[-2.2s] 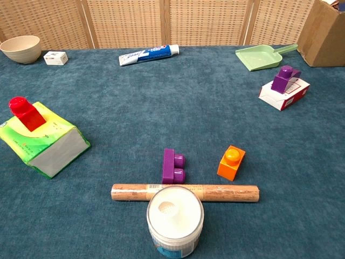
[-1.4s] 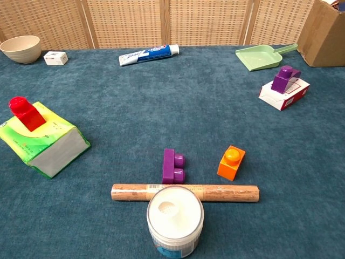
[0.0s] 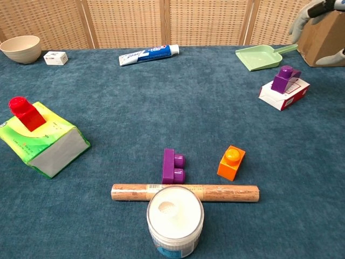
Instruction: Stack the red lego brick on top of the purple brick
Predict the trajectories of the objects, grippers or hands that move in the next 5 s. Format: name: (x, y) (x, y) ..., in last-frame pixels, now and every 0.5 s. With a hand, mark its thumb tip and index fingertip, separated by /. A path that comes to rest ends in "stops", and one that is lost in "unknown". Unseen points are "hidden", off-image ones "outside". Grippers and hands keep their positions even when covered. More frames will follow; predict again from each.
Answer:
purple sloped lego brick: (285, 79) (285, 79) (285, 79) (285, 79) (285, 79) (284, 79) (284, 79) (285, 81) (283, 79) (273, 71) (249, 74)
right robot hand: (317, 63)/(294, 42) (307, 69)/(282, 52) (303, 76)/(277, 61) (298, 78)/(273, 64) (293, 81)/(269, 68) (289, 83)/(268, 72) (290, 83)/(276, 74) (291, 85)/(280, 76) (289, 84)/(277, 74) (280, 76)/(268, 65) (257, 79)/(244, 68)

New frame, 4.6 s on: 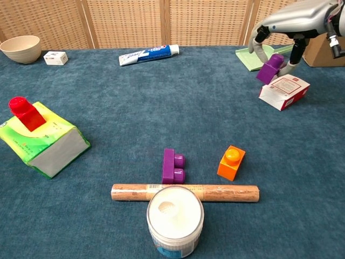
purple sloped lego brick: (271, 69) (244, 76) (218, 82) (198, 89) (189, 97) (193, 98) (196, 98) stops
right robot hand: (278, 74)/(266, 63) (251, 81)/(238, 69) (226, 86)/(213, 75) (206, 93)/(193, 82) (196, 100)/(183, 90) (199, 100)/(181, 90) (204, 95)/(173, 75) (236, 70)/(207, 37) (291, 54)/(266, 14) outside outside

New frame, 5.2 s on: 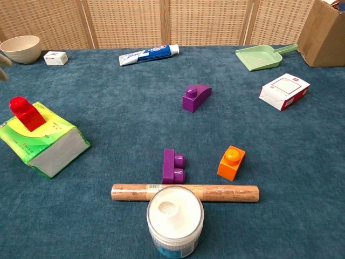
red lego brick: (27, 114) (27, 114) (27, 114) (27, 114) (27, 114) (27, 114) (27, 114) (27, 114) (28, 108) (42, 78) (83, 71)
left robot hand: (0, 111)/(6, 80) (5, 119)/(34, 89) (15, 121)/(43, 94) (14, 118)/(45, 90) (9, 123)/(46, 92) (4, 126)/(41, 96) (13, 128)/(44, 103) (19, 125)/(39, 107) (22, 117)/(37, 104) (37, 89)/(50, 73) (78, 80)/(89, 64)

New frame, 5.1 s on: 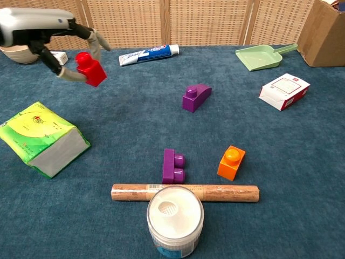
red lego brick: (91, 70) (137, 71) (162, 74) (178, 79) (182, 79) (189, 82) (193, 82) (193, 82) (195, 82) (196, 83) (195, 85)
left robot hand: (86, 79)/(96, 62) (133, 79)/(142, 63) (159, 82)/(167, 65) (175, 86)/(184, 68) (178, 86)/(187, 70) (187, 89)/(193, 72) (191, 89)/(197, 73) (191, 88)/(197, 73) (192, 88)/(198, 73) (193, 89)/(199, 74) (192, 91)/(202, 71)

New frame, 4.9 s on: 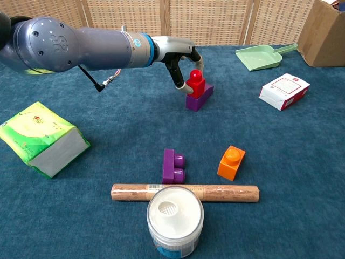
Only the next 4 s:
left robot hand: (192, 91)/(199, 75) (193, 87)/(210, 58) (195, 76)/(211, 48) (203, 66)/(204, 57) (206, 70)/(203, 68) (208, 68)/(207, 66) (199, 37)/(197, 35) (98, 14)/(92, 10) outside

